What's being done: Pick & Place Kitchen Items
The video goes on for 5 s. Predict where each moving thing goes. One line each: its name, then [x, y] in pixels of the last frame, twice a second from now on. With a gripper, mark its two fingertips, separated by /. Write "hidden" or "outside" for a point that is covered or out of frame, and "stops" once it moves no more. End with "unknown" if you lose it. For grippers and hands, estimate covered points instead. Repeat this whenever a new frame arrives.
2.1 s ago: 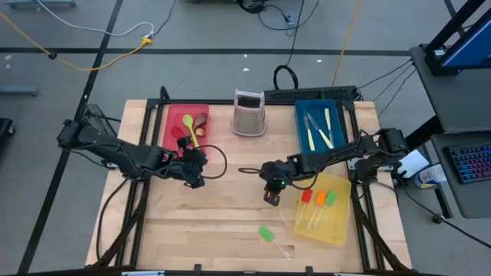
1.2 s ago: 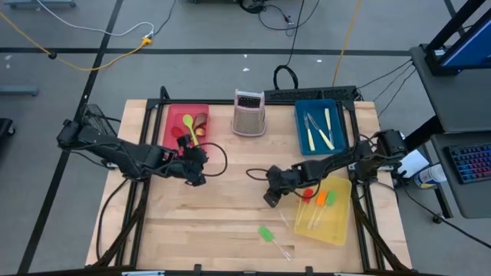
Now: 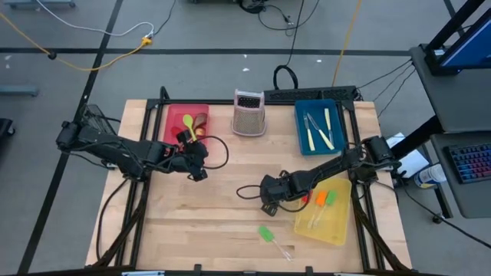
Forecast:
robot's right gripper: [270, 199]/[274, 192] [272, 195]/[273, 193] [268, 191]/[268, 191] [269, 199]/[272, 192] [272, 198]/[277, 190] [282, 195]/[284, 192] [283, 192]/[283, 192] [272, 190]/[276, 183] [280, 192]/[283, 186] [280, 189]/[280, 189] [278, 189]/[278, 189]

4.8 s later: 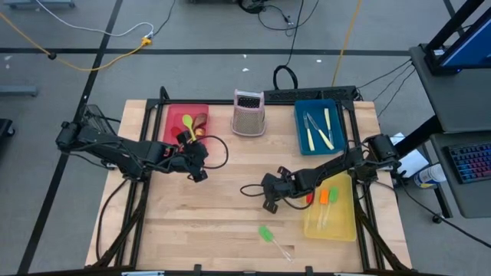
yellow silicone brush: hidden hidden hidden [311, 193] hidden [311, 210] stops
robot's left gripper: [207, 149]/[209, 154] [207, 149]/[209, 154] [207, 149]/[209, 154] [207, 149]/[209, 154] [207, 150]/[209, 154] [208, 150]/[210, 154] [223, 164]/[224, 169] [237, 189]/[236, 194] [225, 182]/[225, 187] [209, 150]/[210, 155] [208, 150]/[209, 155]
robot's right gripper: [279, 189]/[279, 189] [275, 184]/[275, 184] [273, 179]/[273, 179] [300, 181]/[300, 181] [316, 189]/[316, 189] [310, 190]/[313, 188] [305, 194]/[306, 192] [284, 198]/[283, 194] [272, 193]/[271, 188] [244, 204]/[244, 193] [253, 236]/[255, 227]

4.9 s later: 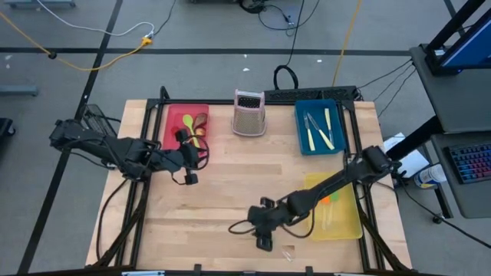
green silicone brush: [275, 242] [275, 242] [275, 242] hidden hidden hidden hidden hidden [329, 201] stops
robot's left gripper: [208, 150]/[209, 155] [208, 148]/[209, 152] [208, 146]/[209, 151] [208, 145]/[209, 150] [208, 145]/[209, 150] [208, 145]/[209, 150] [208, 145]/[209, 150] [208, 145]/[209, 150] [205, 137]/[207, 141] [193, 129]/[195, 134] [170, 129]/[172, 133]
robot's right gripper: [251, 235]/[252, 225] [264, 235]/[268, 227] [263, 235]/[267, 228] [270, 230]/[270, 229] [270, 224]/[270, 223] [302, 186]/[302, 186] [317, 192]/[317, 192] [317, 194]/[319, 191] [315, 190]/[317, 187] [305, 151]/[307, 147] [303, 154]/[304, 150]

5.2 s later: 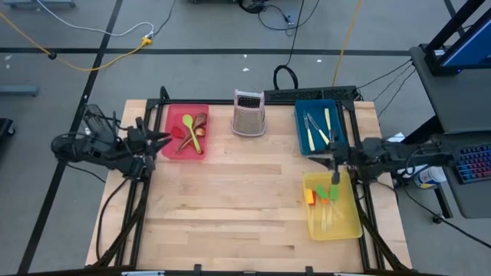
robot's left gripper: [172, 133]/[173, 138] [183, 142]/[184, 147] [190, 151]/[191, 155] stops
robot's right gripper: [308, 156]/[308, 153] [321, 155]/[320, 151] [317, 162]/[317, 158] [309, 166]/[309, 163] stops

